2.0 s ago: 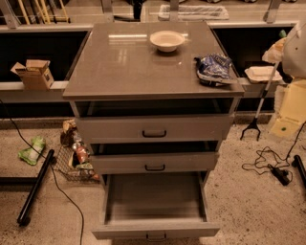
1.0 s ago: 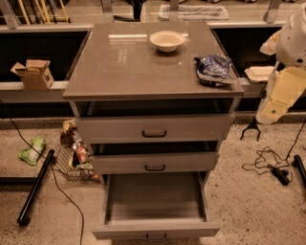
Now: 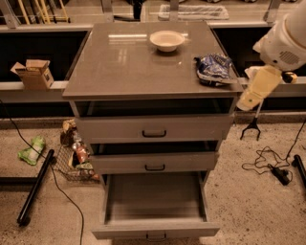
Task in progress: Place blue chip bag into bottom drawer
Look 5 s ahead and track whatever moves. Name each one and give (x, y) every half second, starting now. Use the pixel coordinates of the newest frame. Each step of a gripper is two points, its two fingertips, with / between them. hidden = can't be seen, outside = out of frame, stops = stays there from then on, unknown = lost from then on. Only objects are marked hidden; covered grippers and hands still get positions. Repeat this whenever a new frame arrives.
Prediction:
blue chip bag: (214, 70) (214, 70) (214, 70) (214, 70) (214, 70) (214, 70) (214, 70) (213, 69) (211, 66) stops
robot gripper: (241, 107)/(254, 48) (230, 96)/(249, 46) (220, 88)/(244, 45) (218, 87)/(242, 46) (213, 87)/(238, 48) (209, 90)/(232, 55) (207, 89)/(229, 57) (211, 81)/(223, 63) (216, 72)/(223, 61) (219, 67)/(223, 59) (220, 66)/(223, 58)

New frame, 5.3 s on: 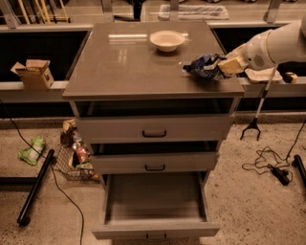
blue chip bag: (209, 67) (194, 76) (185, 84) (177, 99) (170, 130) (166, 148) (164, 163) (163, 175) (163, 183) (162, 192) (161, 196)
robot gripper: (220, 66)/(224, 58) (211, 75)/(214, 64) (203, 81)/(207, 69) (197, 96)/(200, 83) (188, 128)/(191, 119) (183, 146)/(185, 137) (178, 162)/(181, 154) (175, 175)/(178, 167) (173, 184)/(175, 177) (171, 193)/(173, 186) (168, 197)/(171, 190)

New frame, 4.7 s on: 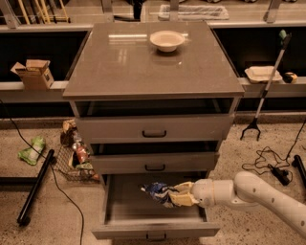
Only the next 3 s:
blue chip bag: (162, 194) (161, 197) (160, 199) (161, 200) (163, 200) (163, 202) (161, 210)
robot gripper: (170, 196)/(173, 189) (167, 197)/(170, 191) (164, 199)/(167, 193) (165, 201)/(168, 195) (166, 201)/(169, 195) (168, 202)/(172, 193) (169, 207)/(178, 189)

